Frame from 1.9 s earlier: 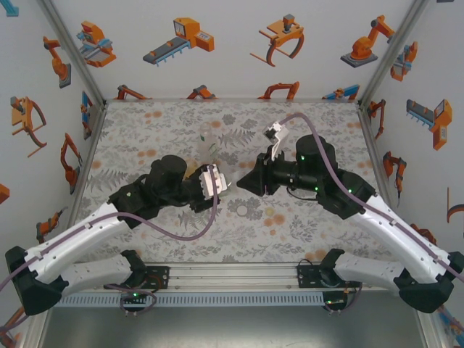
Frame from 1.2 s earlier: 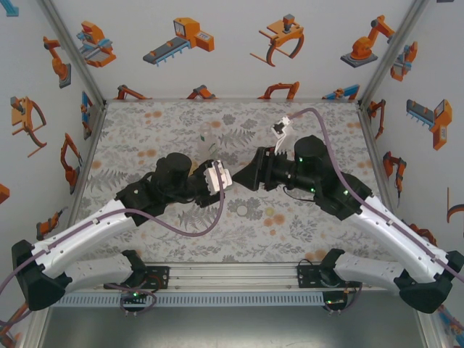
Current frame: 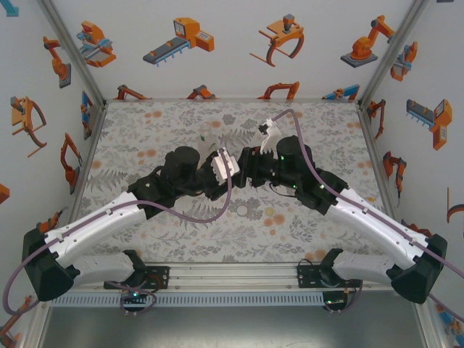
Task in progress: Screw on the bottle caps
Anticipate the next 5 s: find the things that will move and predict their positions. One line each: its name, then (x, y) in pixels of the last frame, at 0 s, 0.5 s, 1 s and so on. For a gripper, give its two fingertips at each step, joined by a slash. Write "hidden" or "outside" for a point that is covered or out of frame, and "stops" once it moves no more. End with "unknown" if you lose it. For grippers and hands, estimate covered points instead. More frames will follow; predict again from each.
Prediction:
clear bottle with lime green label: hidden hidden (247, 173) (266, 163) (287, 153) (292, 150) (292, 150) (292, 150) (292, 150) hidden (292, 150)
robot's left gripper: (235, 165)/(241, 181) (235, 161)/(243, 179) (235, 157)/(244, 177) (223, 159)/(234, 179) (203, 163)/(216, 183) (199, 164)/(212, 184) (196, 165)/(210, 185) (194, 168)/(209, 189) (183, 171)/(198, 191) (170, 174)/(187, 194) (164, 177)/(182, 195)
robot's right gripper: (226, 160)/(238, 158) (228, 158)/(239, 156) (247, 157)/(261, 155) (272, 150)/(286, 148) (285, 140)/(299, 139) (285, 140)/(298, 140) (284, 139)/(299, 139) (288, 127)/(303, 126) (276, 122)/(290, 120) (237, 125)/(247, 119) (207, 119)/(217, 110)

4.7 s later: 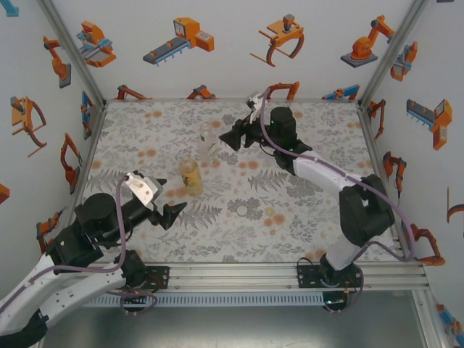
clear bottle with dark green neck label: (208, 144) (208, 144) (208, 144) (208, 144) (210, 143) (216, 146) (233, 156) (250, 166) (256, 168) (260, 168) (262, 165)
robot's left gripper: (167, 175)/(184, 194) (162, 177)/(180, 194) (160, 176)/(178, 193) (160, 176)/(178, 193) (160, 176)/(178, 193) (170, 175)/(189, 192) (201, 169)/(219, 189) (221, 161)/(236, 182) (240, 164)/(245, 191) (260, 159)/(256, 186) (270, 160)/(262, 185)
robot's right gripper: (222, 125)/(232, 117) (202, 115)/(212, 104) (199, 125)/(209, 115) (199, 139)/(208, 130) (200, 141)/(208, 132) (207, 144)/(215, 134) (224, 154)/(232, 143) (241, 163)/(250, 150) (254, 178)/(261, 160) (255, 173)/(260, 155) (263, 169)/(269, 150)

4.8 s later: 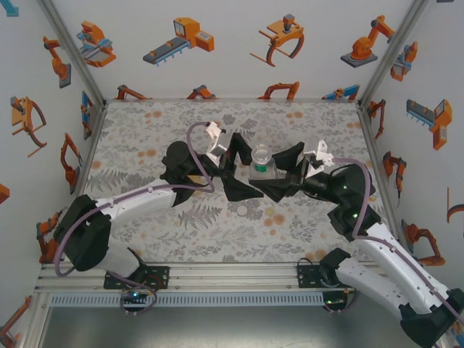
clear bottle with dark green neck label: (262, 168) (264, 161) (265, 154) (265, 152) (265, 154) (246, 151) (227, 150) (215, 158) (213, 161) (212, 161) (209, 160)
robot's left gripper: (266, 159)/(259, 185) (274, 159)/(266, 185) (280, 156)/(275, 182) (282, 162)/(278, 180) (282, 163)/(279, 180) (261, 154)/(265, 170) (230, 154)/(238, 168) (218, 159)/(226, 173) (216, 161)/(224, 176) (216, 161)/(225, 175) (211, 161)/(220, 175)
robot's right gripper: (258, 172)/(263, 153) (265, 161)/(273, 143) (263, 156)/(270, 138) (263, 156)/(271, 139) (264, 158)/(272, 140) (264, 161)/(274, 144) (259, 164)/(269, 152) (249, 176)/(261, 171) (257, 185)/(269, 182) (251, 190)/(262, 189) (233, 193)/(246, 191)

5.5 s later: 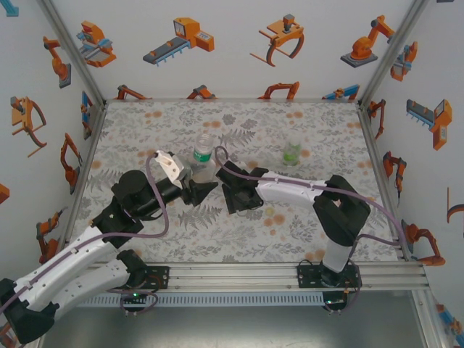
clear bottle with dark green neck label: (203, 162) (205, 162) (207, 162) (207, 162) (211, 162) (215, 172) (218, 182) (222, 188) (225, 194) (228, 201) (228, 203)
white bottle cap: (242, 210) (242, 210) (242, 210) (242, 210) hidden hidden hidden (260, 192) (259, 193) (257, 197) (256, 201)
robot's left gripper: (205, 161)/(215, 175) (206, 162)/(216, 176) (209, 162)/(219, 176) (209, 162)/(219, 176) (211, 164)/(220, 178) (218, 181)/(224, 197) (218, 181)/(220, 198) (216, 185)/(218, 201) (219, 192)/(220, 209) (221, 198)/(221, 215) (223, 201)/(222, 218)
robot's right gripper: (231, 200)/(244, 197) (230, 200)/(243, 198) (231, 201)/(243, 199) (231, 201)/(241, 199) (233, 195)/(243, 194) (248, 175)/(258, 175) (258, 165)/(268, 161) (256, 183)/(262, 172) (253, 199)/(254, 184) (253, 204)/(253, 189) (253, 207)/(252, 191)

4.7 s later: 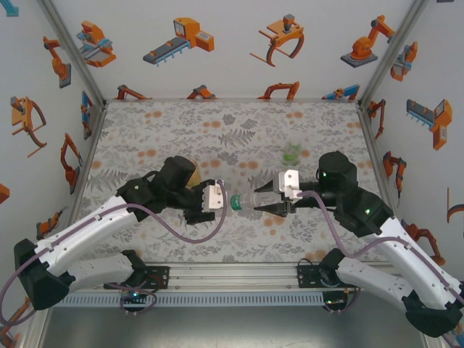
clear bottle with dark green neck label: (228, 202) (228, 204) (229, 205) (229, 206) (229, 205) (226, 198) (224, 192) (225, 194) stops
white bottle cap: (257, 199) (255, 202) (255, 203) (255, 203) (254, 202) (250, 193) (244, 186) (246, 187) (250, 188) (251, 191) (251, 193)
robot's left gripper: (222, 199)/(221, 216) (223, 201)/(222, 219) (222, 203)/(221, 220) (223, 204)/(222, 221) (222, 203)/(221, 220) (220, 194)/(220, 211) (216, 191)/(218, 207) (219, 191)/(221, 208) (220, 192)/(222, 209) stops
robot's right gripper: (253, 206)/(252, 190) (252, 208)/(251, 193) (250, 210)/(249, 194) (250, 210)/(249, 195) (248, 206)/(248, 191) (247, 182)/(252, 174) (245, 169)/(252, 171) (247, 165)/(259, 168) (257, 168)/(269, 159) (251, 195)/(256, 171) (246, 198)/(248, 177)

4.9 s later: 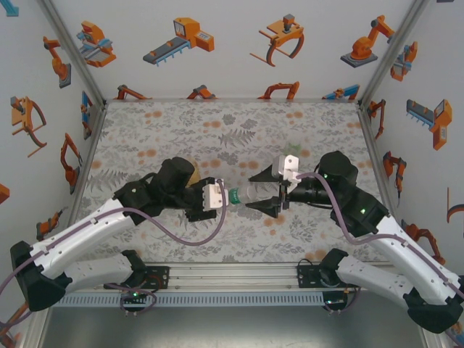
robot's right gripper: (246, 198)/(248, 176) (246, 198)/(247, 180) (246, 194)/(248, 180) (247, 171)/(253, 168) (250, 168)/(256, 170) (253, 162)/(263, 156) (250, 204)/(251, 181) (249, 208)/(248, 188) (249, 208)/(248, 188) (248, 205)/(247, 190) (246, 196)/(248, 183)

